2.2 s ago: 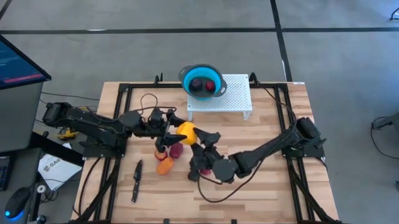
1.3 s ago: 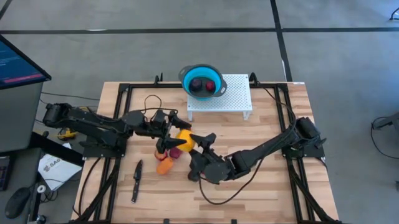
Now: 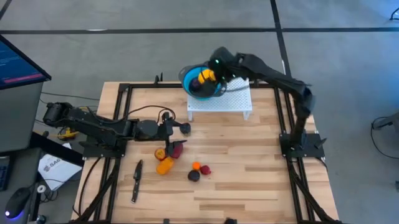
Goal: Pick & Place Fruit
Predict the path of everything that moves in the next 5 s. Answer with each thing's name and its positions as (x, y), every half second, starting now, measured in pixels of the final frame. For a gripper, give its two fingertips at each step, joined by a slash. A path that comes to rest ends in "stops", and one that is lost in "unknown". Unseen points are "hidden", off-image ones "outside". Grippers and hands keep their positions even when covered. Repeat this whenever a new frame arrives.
green artichoke: (185, 128) (185, 128) (185, 128) (185, 128) (185, 128) (185, 128) (185, 128) (185, 128) (185, 128) (187, 130) (192, 135)
robot's left gripper: (185, 126)/(187, 140) (185, 126)/(187, 140) (185, 126)/(187, 140) (185, 126)/(187, 140) (185, 126)/(187, 140) (185, 129)/(187, 143) (183, 131)/(185, 145) (183, 127)/(186, 139) (184, 121)/(189, 131) (186, 124)/(189, 131) (195, 130)/(197, 135)
robot's right gripper: (205, 86)/(213, 79) (199, 81)/(207, 75) (199, 80)/(207, 75) (200, 79)/(209, 73) (198, 76)/(207, 70) (198, 85)/(206, 73) (199, 136)/(200, 120) (216, 152)/(223, 140) (224, 150)/(235, 142) (210, 149)/(220, 139) (208, 153)/(215, 142)

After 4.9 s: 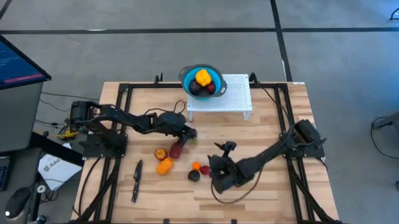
green artichoke: (191, 134) (193, 136) (195, 137) (196, 141) (198, 146) (200, 147) hidden hidden (200, 147) stops
robot's left gripper: (192, 130)/(194, 135) (196, 128)/(196, 133) (196, 128)/(195, 134) (196, 126)/(194, 136) (194, 133)/(192, 147) (184, 139)/(183, 151) (183, 140)/(183, 152) (183, 139)/(183, 152) (185, 139)/(185, 151) (199, 140)/(198, 154) (202, 140)/(201, 155)
robot's right gripper: (208, 154)/(214, 143) (196, 144)/(204, 133) (191, 134)/(196, 124) (189, 141)/(192, 132) (197, 153)/(200, 144) (198, 148)/(202, 140) (198, 152)/(202, 144) (197, 153)/(202, 144) (198, 151)/(204, 138) (218, 160)/(225, 147) (225, 165)/(233, 152)

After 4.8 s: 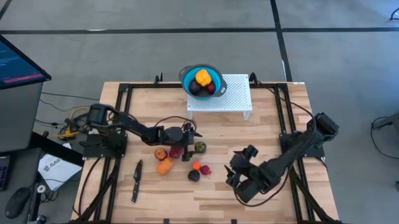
green artichoke: (200, 147) (200, 148) (199, 146) (195, 105) (194, 86) (193, 79) (191, 80) (190, 82) stops
robot's left gripper: (202, 137)/(202, 152) (204, 144)/(202, 157) (204, 145)/(202, 155) (199, 97)/(201, 108) (195, 73)/(200, 81) (194, 76)/(199, 83) (192, 75)/(199, 85) (188, 70)/(195, 81) (178, 108)/(179, 122) (174, 140)/(173, 152) (177, 147)/(175, 160)
robot's right gripper: (225, 165)/(233, 152) (224, 162)/(233, 149) (224, 162)/(232, 149) (222, 158)/(231, 146) (221, 156)/(230, 144) (221, 156)/(230, 144) (221, 156)/(230, 144) (218, 153)/(226, 141) (212, 174)/(212, 161) (207, 176)/(206, 164) (205, 176)/(205, 167)

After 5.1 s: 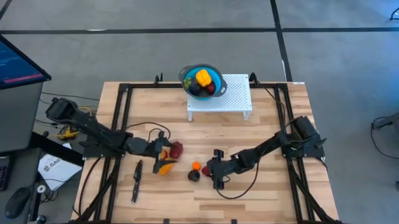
red radish: (207, 170) (206, 157) (203, 151) (201, 148) (201, 148) (201, 149) (201, 150) (201, 149) (200, 152) (201, 155) (201, 157)
robot's left gripper: (179, 148)/(178, 161) (196, 146)/(197, 158) (200, 141)/(202, 153) (201, 141)/(203, 151) (202, 143)/(203, 150) (203, 144)/(203, 150) (203, 147)/(203, 152) (203, 147)/(203, 152) (203, 147)/(202, 153) (203, 147)/(202, 153) (204, 142)/(202, 153)
robot's right gripper: (206, 175)/(207, 168) (205, 159)/(207, 152) (201, 155)/(203, 147) (198, 153)/(201, 145) (199, 156)/(201, 146) (214, 158)/(218, 148) (209, 162)/(214, 152) (203, 159)/(207, 147) (196, 154)/(201, 145) (198, 156)/(201, 149) (199, 160)/(203, 154)

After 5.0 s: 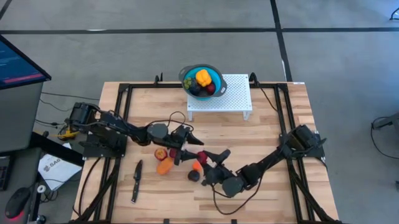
red radish: (201, 157) (207, 151) (212, 114) (212, 80) (213, 82) stops
robot's left gripper: (204, 142)/(202, 153) (197, 139)/(193, 153) (191, 150)/(189, 164) (191, 152)/(188, 166) (191, 152)/(188, 166) (191, 152)/(188, 166) (183, 155)/(181, 168) (177, 142)/(181, 153) (176, 143)/(182, 151) (176, 143)/(181, 152) (167, 144)/(174, 151)
robot's right gripper: (199, 160)/(203, 154) (204, 164)/(207, 156) (212, 108)/(217, 102) (211, 84)/(217, 80) (211, 86)/(217, 80) (208, 80)/(215, 74) (203, 109)/(206, 98) (212, 151)/(217, 141) (217, 161)/(224, 151) stops

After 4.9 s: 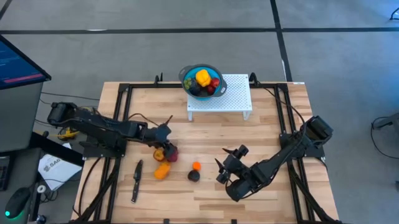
purple sweet potato: (172, 154) (173, 153) (181, 153) (185, 152) (186, 157) (190, 150) (190, 148) (197, 139) (204, 129) (209, 117) (206, 97)
robot's left gripper: (170, 142)/(176, 149) (168, 148)/(175, 154) (177, 149)/(183, 155) (184, 146)/(187, 154) (188, 150)/(186, 162) (189, 144)/(189, 156) (189, 142)/(189, 154) (189, 140)/(190, 156) (184, 133)/(185, 153) (185, 139)/(186, 156) (187, 142)/(188, 158)
robot's right gripper: (215, 158)/(222, 149) (217, 158)/(224, 149) (217, 160)/(224, 151) (216, 158)/(223, 149) (209, 156)/(216, 148) (190, 158)/(197, 143) (185, 159)/(189, 144) (184, 157)/(188, 145) (190, 153)/(195, 143) (205, 117)/(211, 109) (201, 87)/(208, 81)

